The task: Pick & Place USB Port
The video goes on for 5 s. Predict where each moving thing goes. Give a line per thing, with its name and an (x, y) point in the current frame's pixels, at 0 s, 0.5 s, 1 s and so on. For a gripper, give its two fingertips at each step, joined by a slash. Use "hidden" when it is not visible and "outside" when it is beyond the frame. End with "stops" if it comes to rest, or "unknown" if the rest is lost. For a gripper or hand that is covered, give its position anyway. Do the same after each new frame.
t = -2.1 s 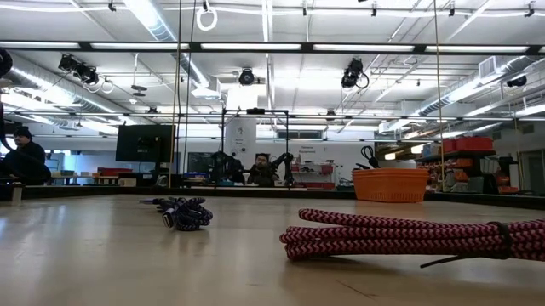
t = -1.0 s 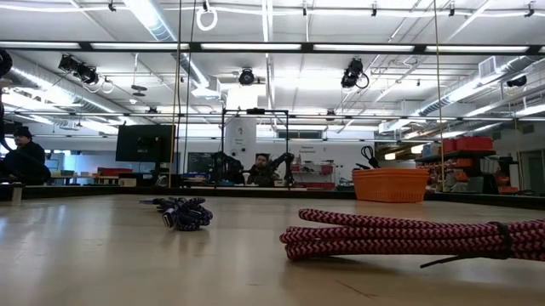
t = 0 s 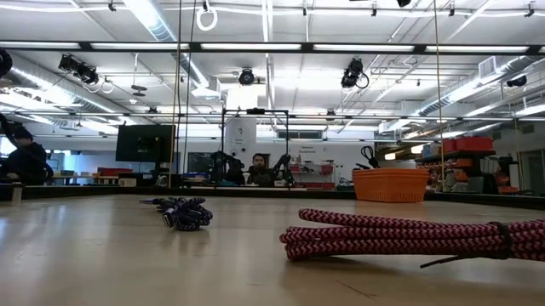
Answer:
pink braided USB cable: (434, 237) (434, 237) (434, 237) (434, 237) (434, 237) (434, 237) (434, 237) (434, 237) (437, 238) (440, 245) (422, 261)
robot's left gripper: outside outside outside outside outside outside (91, 18)/outside stops
robot's right gripper: outside outside/(352, 5) (351, 10)/(352, 14) (349, 38)/(350, 41) (346, 35)/(346, 40) (371, 86)/(366, 94) (480, 83)/(461, 102) outside/(519, 156) outside outside outside

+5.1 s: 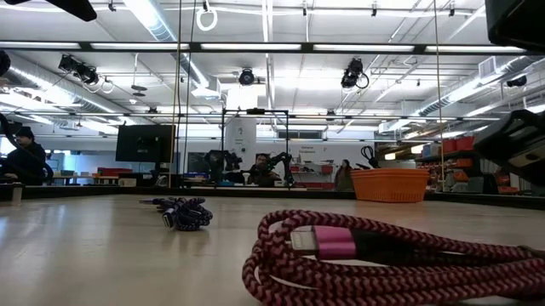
pink braided USB cable: (417, 265) (387, 135) hidden hidden hidden hidden hidden hidden hidden hidden hidden
robot's left gripper: (93, 16)/outside (97, 16)/outside (142, 13)/outside outside outside outside outside outside outside outside outside
robot's right gripper: outside (489, 165)/(486, 166) outside outside outside outside outside outside outside outside outside

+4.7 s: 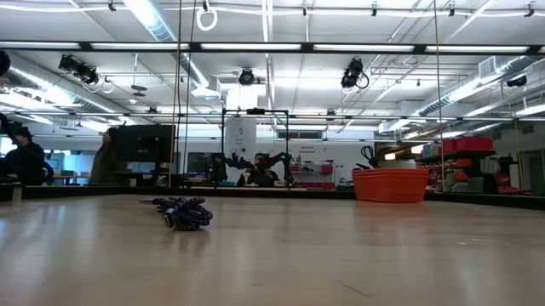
robot's left gripper: outside outside outside outside outside (59, 74)/(40, 57) (148, 91)/(123, 91) (184, 120)/(159, 125) (201, 165)/(169, 173) (192, 199)/(156, 206) (175, 219)/(165, 221)

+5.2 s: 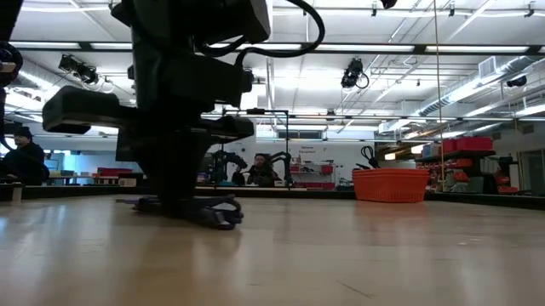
purple braided USB cable: (189, 211) (203, 110) (169, 22) hidden hidden hidden hidden hidden (9, 41) stops
robot's left gripper: (180, 219)/(177, 219) (203, 121)/(202, 121) outside outside outside outside outside outside outside outside (105, 23)/(106, 18)
robot's right gripper: outside outside outside/(334, 1) outside/(334, 2) (331, 5)/(332, 9) (333, 9)/(333, 13) (332, 10)/(333, 14) (328, 12)/(329, 16) (326, 7)/(327, 11) (325, 7)/(325, 12) (352, 22)/(351, 27)

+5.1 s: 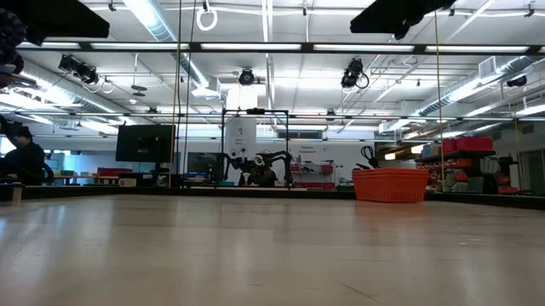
robot's left gripper: (108, 32)/(108, 26) (115, 50)/(116, 46) (116, 74)/(121, 71) (107, 95)/(115, 93) (112, 102)/(118, 101) (113, 107)/(119, 106) (90, 153)/(96, 152) (78, 165)/(84, 164) (83, 158)/(88, 155) (91, 147)/(98, 142) (88, 146)/(97, 141)
robot's right gripper: (353, 28)/(353, 32) (347, 56)/(346, 62) (339, 73)/(338, 78) (329, 90)/(328, 96) (324, 125)/(324, 130) (329, 159)/(331, 162) (330, 161)/(332, 165) (330, 137)/(332, 141) (356, 36)/(356, 43) outside (437, 5)/(432, 14)

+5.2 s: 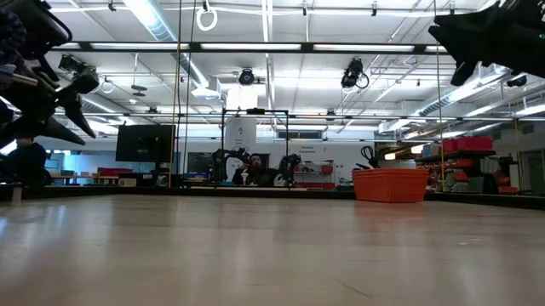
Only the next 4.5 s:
robot's left gripper: (85, 144)/(94, 138) (84, 140)/(92, 133) (84, 140)/(92, 134) (139, 61)/(139, 51) (107, 60)/(96, 48) (106, 73)/(92, 65) (98, 67)/(81, 61) stops
robot's right gripper: (435, 20)/(430, 29) (429, 33)/(424, 42) (424, 42)/(422, 48) (417, 93)/(415, 99) (417, 100)/(415, 106) stops

